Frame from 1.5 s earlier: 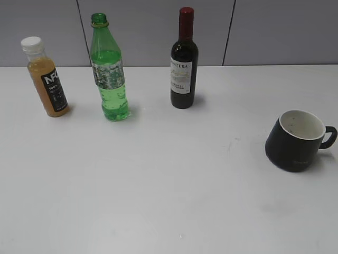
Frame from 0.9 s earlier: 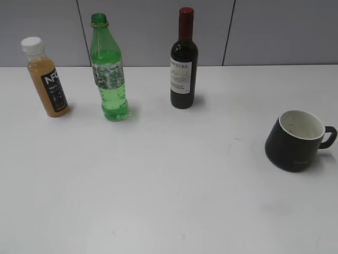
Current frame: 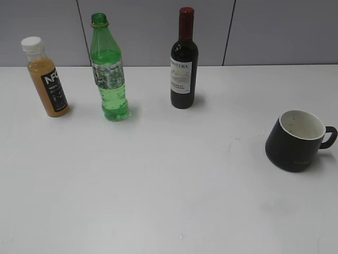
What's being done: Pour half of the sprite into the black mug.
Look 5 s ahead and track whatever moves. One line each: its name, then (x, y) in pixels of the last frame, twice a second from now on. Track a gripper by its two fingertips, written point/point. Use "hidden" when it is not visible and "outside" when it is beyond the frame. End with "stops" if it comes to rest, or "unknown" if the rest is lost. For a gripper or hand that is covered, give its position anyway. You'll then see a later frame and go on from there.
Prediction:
robot's right gripper: outside outside outside outside outside outside outside outside (332, 164)/outside (329, 173)/outside (335, 145)/outside

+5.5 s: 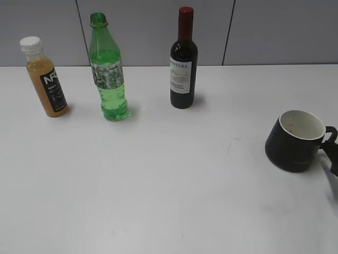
black mug: (297, 141) (297, 141) (297, 141) (297, 141) (297, 141) (297, 142) (298, 144) (290, 132) (250, 118) (206, 126) (177, 141)
robot's right gripper: (330, 145)/outside (326, 144)/outside (323, 138)/outside (320, 135)/outside (316, 135)/(334, 133) (320, 135)/(325, 134) (319, 133)/(320, 133) (315, 117)/(317, 116) (264, 96)/(265, 95) (207, 101)/(208, 100) (167, 116)/(167, 114)

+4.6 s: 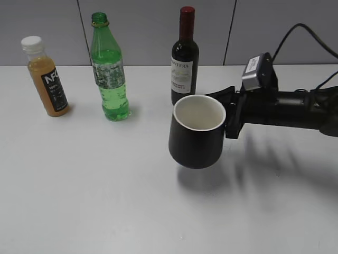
black mug: (197, 131) (172, 144) (153, 154) (153, 157) (151, 159) (144, 157) stops
robot's right gripper: (196, 103)/(197, 102) (160, 117)/(160, 116) (149, 126)/(149, 125) (149, 128)/(150, 127) (150, 128)/(151, 127) (149, 129)/(152, 121) (169, 129)/(172, 122) (218, 104)/(229, 89) (304, 52)/(336, 44) (329, 64)/outside outside

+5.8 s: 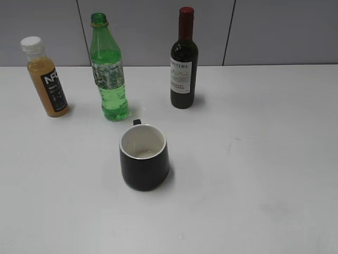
robot's left gripper: outside outside outside outside outside outside outside (41, 53)/(73, 66) (65, 68)/(95, 82) (85, 70)/(113, 82) (90, 76)/(116, 86)

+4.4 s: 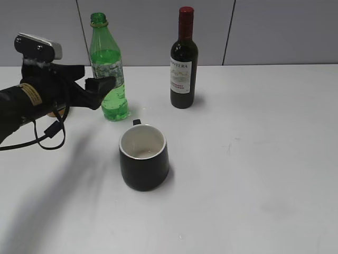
green Sprite bottle: (109, 71) (109, 71) (109, 71) (108, 70) (106, 68) (100, 63) (80, 62) (63, 77) (64, 89) (55, 97) (53, 91)
robot's left gripper: (84, 70)/(112, 82) (89, 76)/(116, 86) (96, 68)/(122, 78) (105, 64)/(129, 74) (108, 65)/(124, 72) (104, 63)/(121, 70) (83, 56)/(102, 64) (61, 73)/(85, 84) (59, 81)/(82, 100) (50, 82)/(68, 105) (51, 73)/(64, 98)

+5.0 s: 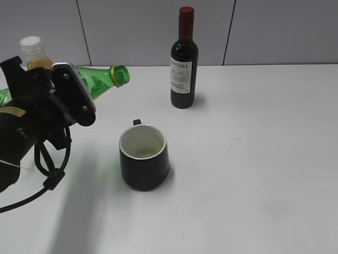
green Sprite bottle: (53, 92) (54, 90) (55, 89) (52, 90) (49, 91) (46, 92) (46, 88) (42, 96) (56, 86) (60, 70) (76, 68)
robot's left gripper: (50, 75)/(64, 100) (53, 70)/(62, 96) (54, 70)/(61, 96) (55, 70)/(60, 96) (52, 68)/(56, 94) (44, 72)/(48, 98) (44, 68)/(48, 94) (39, 81)/(49, 106) (47, 80)/(72, 96) (50, 64)/(76, 68) (82, 64)/(102, 69)

